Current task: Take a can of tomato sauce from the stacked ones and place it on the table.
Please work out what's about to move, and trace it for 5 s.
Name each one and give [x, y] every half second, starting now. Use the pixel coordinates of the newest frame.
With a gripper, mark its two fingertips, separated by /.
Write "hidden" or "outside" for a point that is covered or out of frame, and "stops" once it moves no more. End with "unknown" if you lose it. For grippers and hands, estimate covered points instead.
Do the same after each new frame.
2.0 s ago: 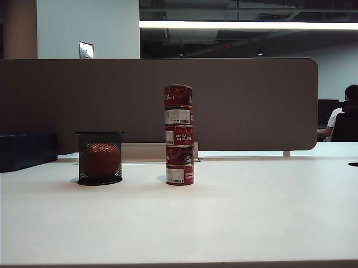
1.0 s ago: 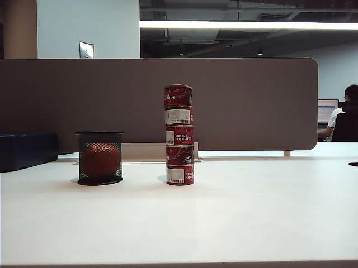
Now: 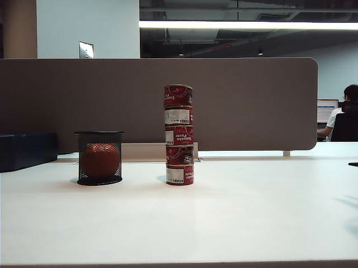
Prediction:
robot's right gripper: outside outside [198, 3]/[230, 30] [179, 34]/[210, 58] [165, 61]/[196, 82] [164, 72]/[194, 92] [162, 81]/[193, 100] [163, 81]/[193, 100] [165, 83]/[192, 99] [168, 85]/[189, 98] [169, 85]/[187, 96]

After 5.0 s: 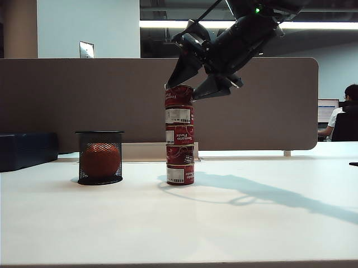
red tomato paste can: [179, 95] [179, 91] [180, 77] [196, 57] [234, 37] [269, 21] [301, 9] [311, 10] [314, 17] [326, 14] [349, 19]
robot's right gripper: [169, 85]/[187, 96] [168, 80]/[186, 91] [168, 63]/[186, 75] [182, 47]/[199, 59] [221, 29]/[238, 40] [258, 9]/[277, 20] outside/[313, 8] outside/[323, 7] [302, 6]/[325, 17] [309, 2]/[332, 12] [350, 1]/outside

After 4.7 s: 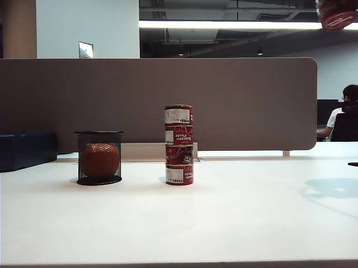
red tomato paste can: [338, 11] [357, 25] [357, 75] [357, 125] [357, 161] hidden hidden hidden hidden hidden hidden
robot's right gripper: outside/[348, 10] [354, 8]/outside outside [347, 110]/outside outside outside outside outside outside outside outside

